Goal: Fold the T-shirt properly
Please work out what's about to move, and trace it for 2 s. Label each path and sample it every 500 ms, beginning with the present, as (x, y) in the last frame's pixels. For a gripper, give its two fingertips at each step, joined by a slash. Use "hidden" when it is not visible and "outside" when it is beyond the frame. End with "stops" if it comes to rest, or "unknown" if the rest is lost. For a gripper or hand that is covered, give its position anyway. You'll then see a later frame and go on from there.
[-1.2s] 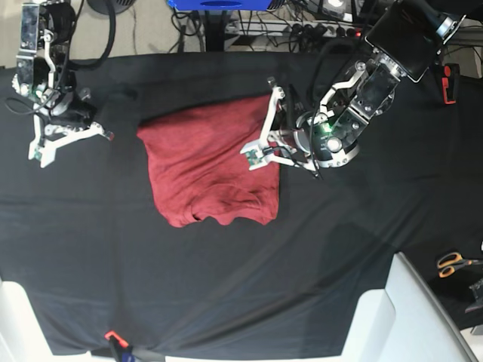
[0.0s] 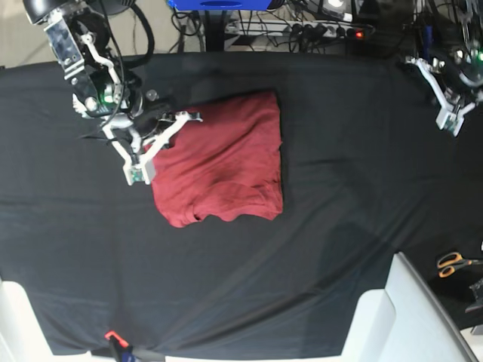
robot's left gripper: (431, 102)/(431, 102) (427, 96)/(427, 96) (412, 88)/(412, 88) (370, 23)/(370, 23) outside
robot's right gripper: (172, 149)/(172, 149) (157, 126)/(157, 126) (139, 153)/(138, 153) (39, 113)/(39, 113) outside

